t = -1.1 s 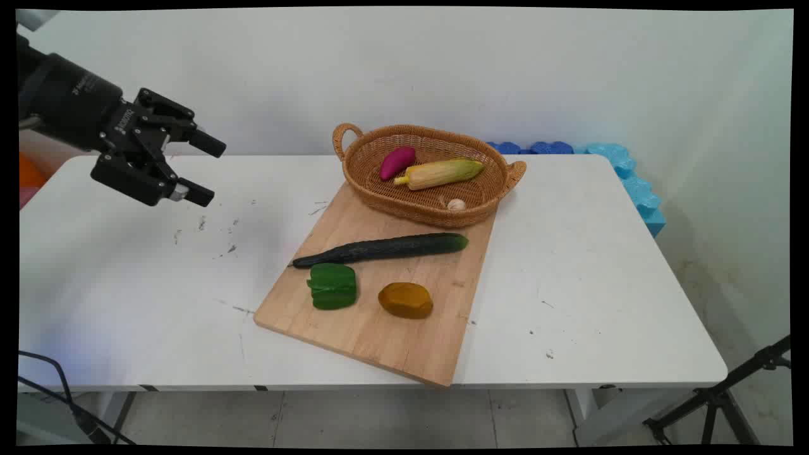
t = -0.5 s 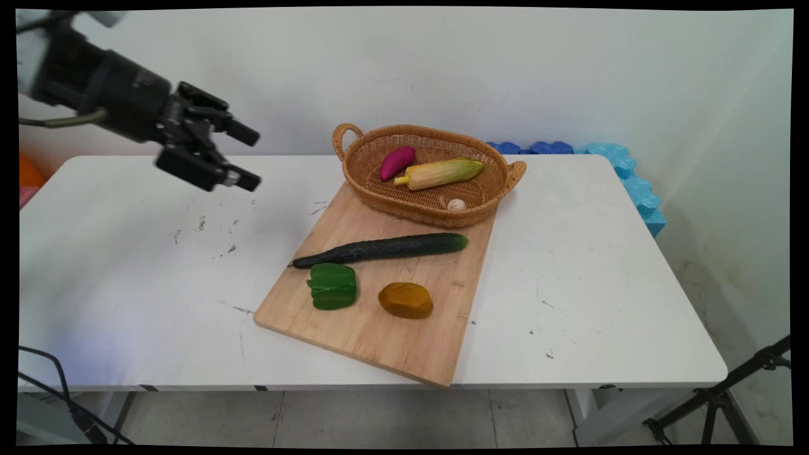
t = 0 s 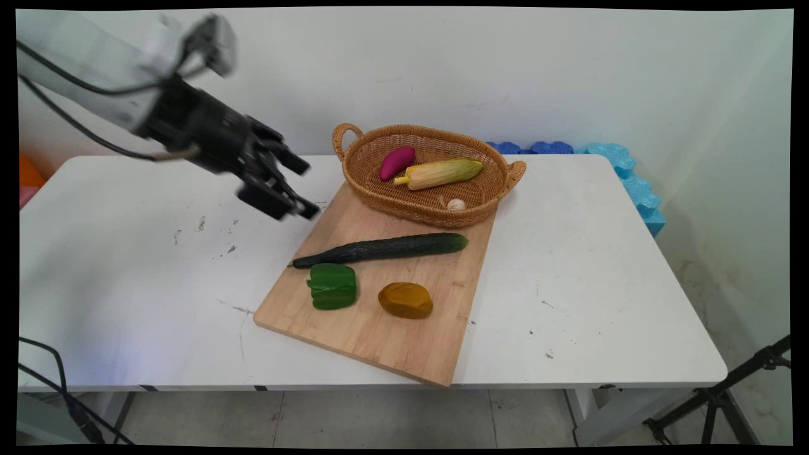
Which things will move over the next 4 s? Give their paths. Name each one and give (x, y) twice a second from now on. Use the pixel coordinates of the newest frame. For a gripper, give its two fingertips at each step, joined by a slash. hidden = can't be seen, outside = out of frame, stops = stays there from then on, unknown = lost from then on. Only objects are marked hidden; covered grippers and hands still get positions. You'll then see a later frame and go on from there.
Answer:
yellow-brown potato: (406, 300) (406, 300) (406, 300) (406, 300) (408, 296) (417, 275) (431, 227) (444, 183) (451, 162)
black robot gripper: (306, 169)/(315, 212) (362, 223)/(370, 270) (394, 254)/(401, 300) (410, 269)/(410, 314) (417, 277)/(416, 312) (425, 259)/(426, 289) (440, 214)/(443, 241) (454, 173)/(458, 197) (460, 152)/(465, 172)

